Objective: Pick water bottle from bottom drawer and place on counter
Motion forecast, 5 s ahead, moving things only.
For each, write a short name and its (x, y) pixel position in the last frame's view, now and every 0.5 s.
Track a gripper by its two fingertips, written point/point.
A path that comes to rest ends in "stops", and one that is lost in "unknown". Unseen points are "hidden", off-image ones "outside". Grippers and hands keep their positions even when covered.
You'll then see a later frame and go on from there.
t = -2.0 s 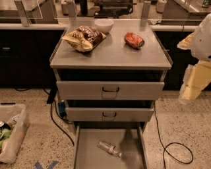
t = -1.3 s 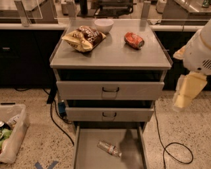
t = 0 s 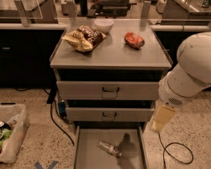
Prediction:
robot gripper: (154, 131)/(160, 85) (151, 131)/(157, 87) (150, 130)/(156, 88) (146, 135)/(152, 94) (132, 148)/(140, 113) (129, 152)/(138, 116) (121, 161)/(133, 125) (113, 166)/(127, 135) (112, 164)/(125, 135) (111, 162)/(125, 136) (110, 163)/(124, 138)

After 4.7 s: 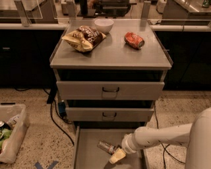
clear plastic water bottle: (109, 149) (109, 149) (109, 149) (109, 149) (109, 149) (109, 149) (109, 149) (109, 149) (108, 150) (107, 152) (107, 152)
robot gripper: (111, 162)/(125, 136) (109, 164)/(123, 139) (109, 165)/(122, 141) (109, 166)/(122, 143) (108, 167)/(120, 146) (106, 168)/(119, 146) (102, 165)/(114, 145) (99, 163)/(111, 143) (99, 163)/(111, 144) stops

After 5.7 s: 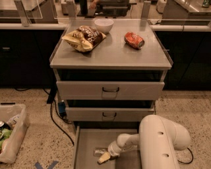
clear plastic water bottle: (106, 152) (106, 152) (105, 155) (105, 155) (104, 155) (102, 156) (100, 157) (100, 157) (99, 150) (100, 142) (100, 143)
robot gripper: (100, 162)/(110, 145) (99, 164)/(110, 145) (98, 165)/(109, 146) (98, 168)/(107, 149) (98, 168)/(106, 151) (100, 167)/(106, 153) (101, 164)/(105, 156) (102, 164)/(106, 156) (100, 157)/(105, 150) (102, 150)/(106, 141) (102, 151)/(106, 141)

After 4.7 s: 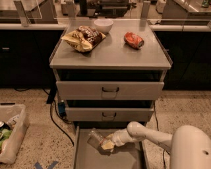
clear plastic water bottle: (101, 139) (100, 143) (100, 143) (101, 133) (104, 122) (106, 114) (105, 111) (108, 92) (108, 80) (107, 72) (107, 64)
robot gripper: (102, 147)/(106, 138) (102, 151)/(106, 141) (102, 150)/(106, 140) (104, 142)/(108, 132) (107, 133)/(111, 121) (109, 125)/(113, 114) (108, 122)/(112, 111) (111, 104)/(115, 93) (111, 93)/(116, 81) (111, 86)/(116, 73) (111, 78)/(116, 65)

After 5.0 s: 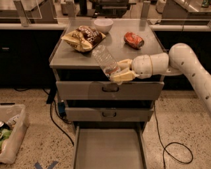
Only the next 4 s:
clear plastic water bottle: (107, 64) (106, 54) (105, 45) (106, 38) (111, 37) (115, 36) stops
robot gripper: (111, 78)/(116, 65) (110, 69)/(115, 56) (109, 60)/(114, 47) (110, 53)/(115, 40) (116, 50)/(120, 37) (120, 48)/(124, 35) stops

